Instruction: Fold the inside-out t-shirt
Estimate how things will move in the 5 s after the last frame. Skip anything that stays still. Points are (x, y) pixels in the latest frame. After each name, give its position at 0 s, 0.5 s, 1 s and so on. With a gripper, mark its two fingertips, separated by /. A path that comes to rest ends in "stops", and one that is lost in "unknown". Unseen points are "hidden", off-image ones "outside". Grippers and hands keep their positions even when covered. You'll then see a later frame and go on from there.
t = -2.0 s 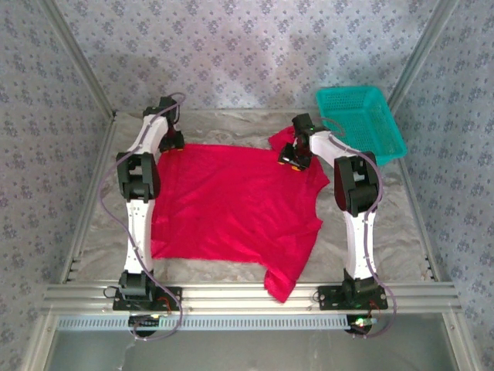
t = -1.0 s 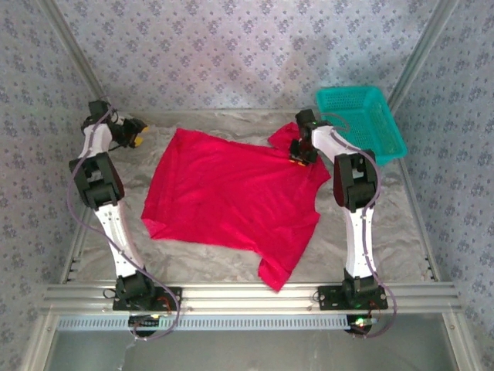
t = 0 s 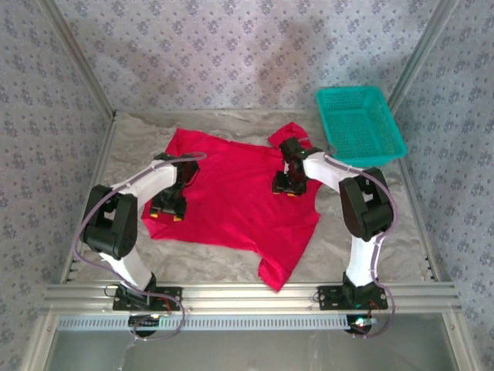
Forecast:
red t-shirt: (239, 195) (239, 195) (242, 191) (243, 189) (244, 181) (244, 177) (244, 177) (244, 177) (244, 177) (242, 178) (240, 178)
robot's left gripper: (157, 216)/(173, 219) (161, 220)/(162, 221) (155, 194)/(155, 194) (178, 173)/(180, 172) (183, 156)/(184, 155) (169, 147)/(176, 144) (170, 218)/(185, 218) (167, 222)/(178, 222) (158, 210)/(158, 210) (146, 233)/(149, 228) (155, 239)/(164, 229)
robot's right gripper: (277, 191)/(288, 193) (285, 188)/(293, 190) (297, 178)/(297, 178) (281, 170)/(288, 171) (276, 156)/(284, 158) (275, 147)/(285, 149) (274, 185)/(286, 186) (272, 184)/(284, 185) (287, 190)/(288, 190) (293, 188)/(294, 188) (288, 181)/(298, 183)

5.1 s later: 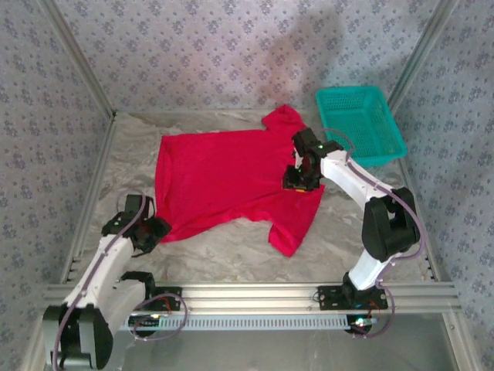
red t-shirt: (239, 179) (238, 172) (235, 152) (236, 151) (236, 151) (236, 152) (236, 153) stops
robot's left gripper: (156, 240)/(166, 230) (162, 227)/(162, 227) (158, 189)/(158, 189) (148, 203)/(158, 194) (153, 201)/(158, 195) (154, 199)/(158, 194) (155, 196)/(155, 196) (156, 183)/(156, 183) (162, 188)/(162, 188) (163, 192)/(163, 192) (163, 192)/(163, 192)
robot's right gripper: (287, 188)/(297, 189) (287, 213)/(297, 216) (281, 161)/(291, 164) (287, 194)/(300, 196) (286, 200)/(298, 202) (281, 193)/(292, 195) (289, 194)/(289, 194) (282, 166)/(283, 166) (278, 159)/(290, 160) (260, 170)/(272, 171) (268, 166)/(268, 166)

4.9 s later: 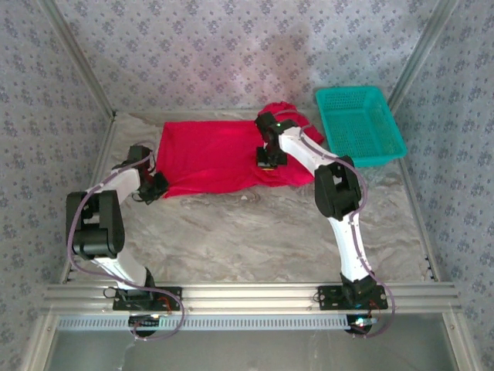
red t-shirt: (240, 153) (238, 150) (232, 138) (229, 128) (220, 121) (219, 166) (234, 185) (228, 110) (227, 120) (231, 162) (230, 170)
robot's left gripper: (164, 193)/(164, 193) (152, 173)/(152, 173) (119, 140)/(119, 140) (128, 133)/(128, 133) (80, 78)/(80, 78) (59, 79)/(59, 79) (115, 106)/(115, 106) (105, 40)/(105, 40) (123, 124)/(123, 124) (149, 209)/(149, 209) (141, 212)/(141, 212)
robot's right gripper: (267, 168)/(267, 168) (280, 136)/(280, 136) (320, 110)/(320, 110) (318, 106)/(318, 106) (361, 65)/(361, 65) (397, 66)/(397, 66) (344, 71)/(344, 71) (343, 33)/(343, 33) (321, 93)/(321, 93) (306, 214)/(306, 214) (311, 218)/(312, 218)

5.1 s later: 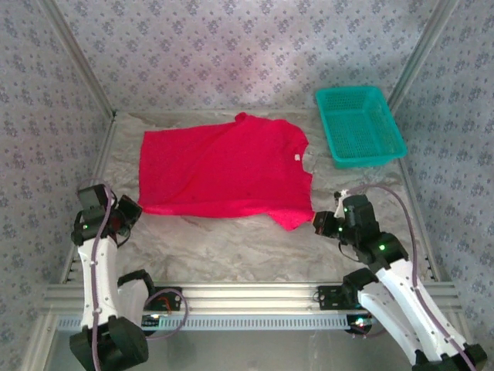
red t-shirt: (230, 170) (229, 174) (228, 178) (228, 181) (228, 195) (228, 202) (228, 202) (230, 196) (231, 191) stops
robot's left gripper: (138, 210)/(138, 210) (132, 217)/(136, 211) (146, 178)/(153, 172) (173, 166)/(176, 164) (164, 190)/(167, 186) (166, 186)/(170, 183) (169, 185)/(172, 183) (170, 190)/(172, 188) stops
robot's right gripper: (314, 218)/(314, 218) (314, 227)/(323, 231) (296, 184)/(308, 188) (269, 149)/(276, 152) (287, 195)/(294, 199) (276, 130)/(289, 134) (262, 144)/(276, 145) (273, 131)/(273, 131) (239, 151)/(249, 148) (259, 111)/(271, 113) (243, 139)/(249, 139)

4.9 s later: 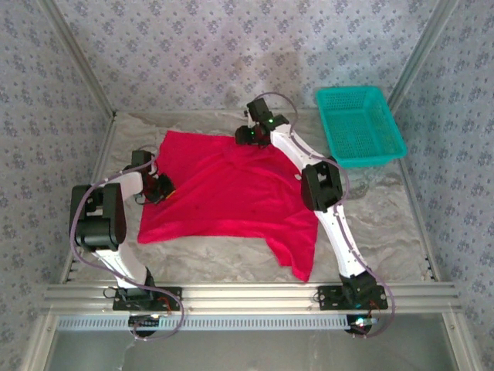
red t-shirt: (231, 191) (230, 189) (230, 189) (229, 190) (229, 188) (228, 181) (228, 175) (229, 170) (230, 162) stops
robot's left gripper: (172, 193)/(173, 192) (170, 193)/(171, 192) (164, 197)/(165, 196) (165, 185)/(168, 182) (165, 169)/(167, 167) (165, 155)/(166, 152) (157, 173)/(161, 168) (165, 171)/(168, 167) (156, 171)/(162, 163) (132, 210)/(137, 200) (140, 206)/(143, 199)
robot's right gripper: (240, 139)/(252, 139) (255, 132)/(255, 132) (280, 96)/(280, 96) (272, 128)/(296, 127) (284, 160)/(305, 167) (294, 150)/(314, 158) (266, 170)/(287, 175) (282, 161)/(301, 169) (285, 152)/(306, 158) (287, 189)/(302, 190) (281, 226)/(295, 227)

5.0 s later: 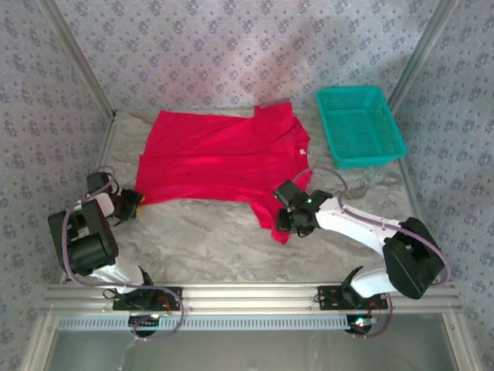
red t-shirt: (230, 162) (230, 162) (219, 153) (207, 144) (204, 151) (212, 181) (236, 196) (236, 189) (236, 191) (236, 197) (236, 197)
robot's left gripper: (140, 206)/(143, 199) (141, 203)/(141, 203) (123, 164)/(123, 164) (109, 139)/(109, 139) (39, 91)/(39, 91) (72, 94)/(72, 94) (144, 147)/(145, 146) (140, 148)/(151, 134) (173, 183)/(185, 170) (173, 186)/(186, 174) (158, 171)/(176, 158)
robot's right gripper: (282, 226)/(295, 227) (280, 238)/(288, 239) (296, 169)/(296, 169) (312, 133)/(312, 133) (393, 111)/(393, 111) (354, 73)/(354, 73) (299, 115)/(300, 115) (285, 125)/(301, 134) (283, 176)/(290, 179) (294, 193)/(303, 197) (278, 149)/(287, 153)

